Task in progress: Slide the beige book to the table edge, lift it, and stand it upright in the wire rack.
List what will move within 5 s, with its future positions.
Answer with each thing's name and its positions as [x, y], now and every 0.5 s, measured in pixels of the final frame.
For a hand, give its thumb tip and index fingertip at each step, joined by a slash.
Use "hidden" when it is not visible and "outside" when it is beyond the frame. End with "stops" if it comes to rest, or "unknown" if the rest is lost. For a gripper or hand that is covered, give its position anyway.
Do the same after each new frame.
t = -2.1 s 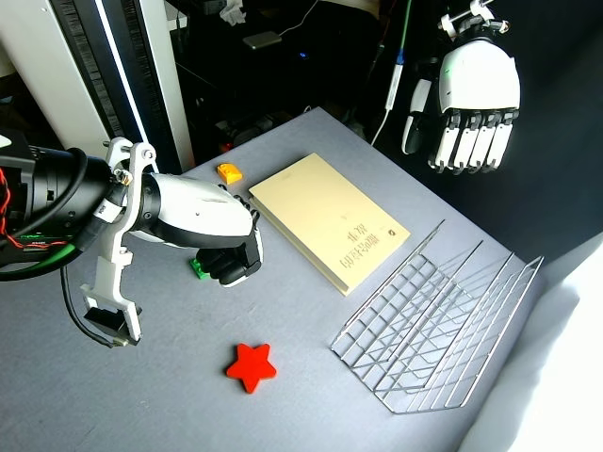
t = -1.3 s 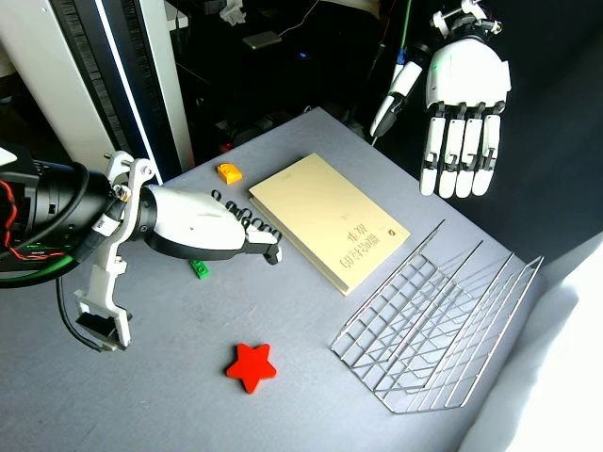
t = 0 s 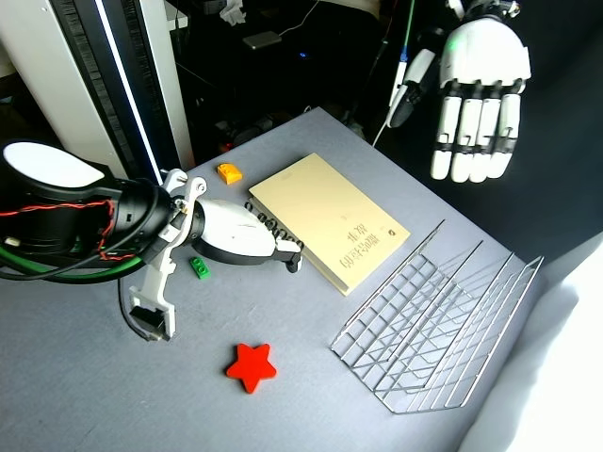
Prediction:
beige book: [329, 222] [331, 221] [340, 218] [342, 218] [342, 218] [349, 212] [357, 206] [366, 200] [371, 193] [374, 190] [379, 184]
left robot hand: [253, 248]/[294, 269] [264, 239]/[303, 260] [276, 237]/[313, 257] [280, 240]/[317, 259] [278, 249]/[315, 270] [290, 241]/[327, 262] [307, 228]/[341, 249] [323, 215]/[356, 235] [327, 205]/[358, 226] [332, 199]/[364, 221] [337, 191]/[369, 211]
right robot hand: [393, 125]/[439, 176] [398, 132]/[447, 184] [402, 131]/[453, 182] [396, 126]/[449, 182] [408, 129]/[462, 183] [429, 129]/[475, 182] [453, 128]/[486, 180] [476, 126]/[497, 178] [502, 111]/[511, 175] [471, 121]/[501, 172] [478, 130]/[504, 172]

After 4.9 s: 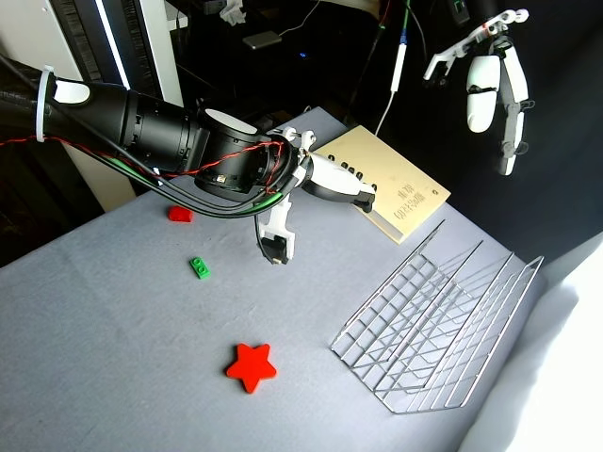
beige book: [379, 185] [381, 182] [381, 181] [382, 181] [383, 181] [383, 180] [386, 178] [389, 175] stops
left robot hand: [335, 190]/[367, 210] [340, 194]/[373, 214] [343, 194]/[375, 214] [346, 199]/[378, 219] [349, 203]/[381, 224] [353, 204]/[386, 224] [358, 198]/[391, 218] [360, 191]/[392, 212] [355, 181]/[387, 201] [313, 202]/[351, 224] [273, 198]/[321, 224]
right robot hand: [478, 129]/[504, 172] [475, 133]/[502, 172] [470, 134]/[497, 173] [469, 134]/[496, 173] [474, 141]/[500, 176] [483, 152]/[508, 182] [484, 152]/[508, 180] [483, 152]/[505, 181] [494, 148]/[512, 169] [492, 159]/[500, 178] [478, 159]/[484, 175]

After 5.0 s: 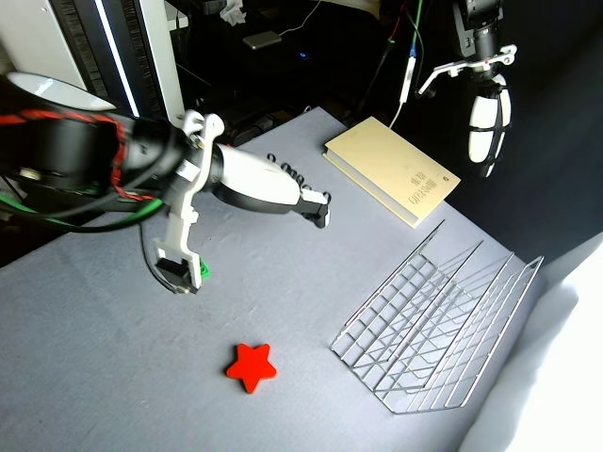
beige book: [392, 171] [392, 171] [392, 171] [392, 171] [389, 174] [384, 177] [392, 178] [405, 177] [440, 174] [476, 171] [502, 165]
left robot hand: [273, 198]/[321, 224] [268, 180]/[324, 209] [266, 171]/[326, 200] [266, 167]/[329, 196] [266, 164]/[330, 194] [266, 162]/[330, 191] [265, 162]/[329, 192] [262, 161]/[326, 190] [251, 150]/[315, 175] [240, 140]/[304, 160] [234, 131]/[298, 149]
right robot hand: [478, 159]/[484, 175] [457, 157]/[464, 174] [440, 157]/[448, 174] [425, 159]/[436, 174] [414, 159]/[427, 174] [405, 159]/[420, 173] [414, 158]/[431, 173] [428, 155]/[446, 172] [461, 146]/[480, 163] [495, 137]/[513, 155] [520, 126]/[540, 145]

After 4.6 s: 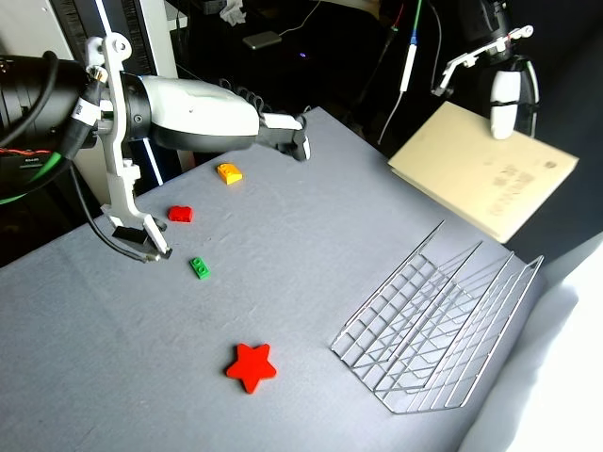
beige book: [483, 170] [507, 164] [530, 158] [550, 151] [555, 143] [561, 135] [566, 119] [558, 101] [534, 99] [511, 105] [526, 133]
left robot hand: [237, 137]/[301, 157] [233, 129]/[297, 147] [228, 121]/[292, 136] [224, 115]/[288, 128] stops
right robot hand: [501, 136]/[520, 153] [524, 124]/[545, 142] [548, 113]/[569, 131] [568, 100]/[590, 120] [575, 83]/[595, 106] [582, 67]/[600, 93] [588, 38]/[601, 69] [572, 17]/[598, 49] [533, 35]/[584, 56] [507, 59]/[564, 58] [516, 88]/[568, 100]

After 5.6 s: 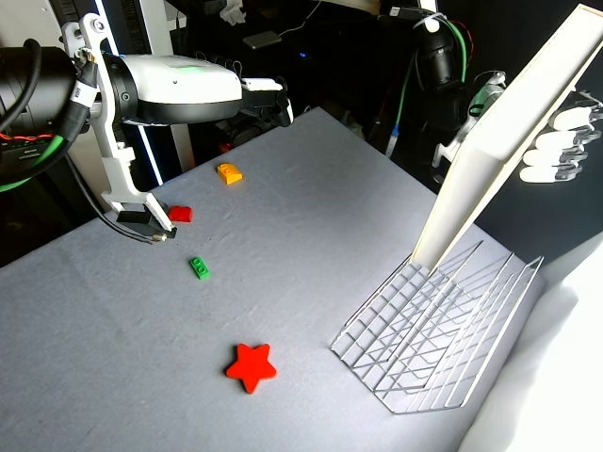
beige book: [502, 146] [493, 165] [483, 184] [474, 202] [492, 218] [490, 231] [492, 236] [493, 240] [491, 241] [489, 241] [464, 243]
right robot hand: [499, 105]/[554, 121] [490, 126]/[541, 143] [480, 147]/[529, 166] [471, 168]/[516, 188] [472, 187]/[518, 198] [467, 200]/[514, 207] [468, 201]/[514, 211] [466, 205]/[512, 215] [465, 206]/[512, 216] [464, 206]/[512, 216] [467, 190]/[536, 216]

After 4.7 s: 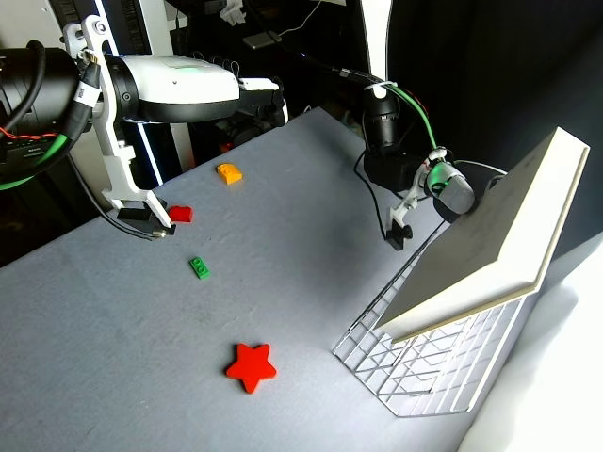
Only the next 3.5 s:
beige book: [487, 240] [449, 246] stops
left robot hand: [218, 109]/[282, 121] [218, 108]/[282, 120] [218, 109]/[281, 121] [213, 109]/[285, 114] [189, 111]/[268, 112] [177, 123]/[253, 128] [167, 145]/[205, 142] [157, 168]/[158, 155]
right robot hand: [464, 205]/[516, 216] [469, 180]/[549, 217] [473, 165]/[557, 212] [488, 152]/[572, 198] [503, 141]/[581, 182] [503, 129]/[571, 172] [497, 118]/[545, 152] [490, 108]/[519, 131]

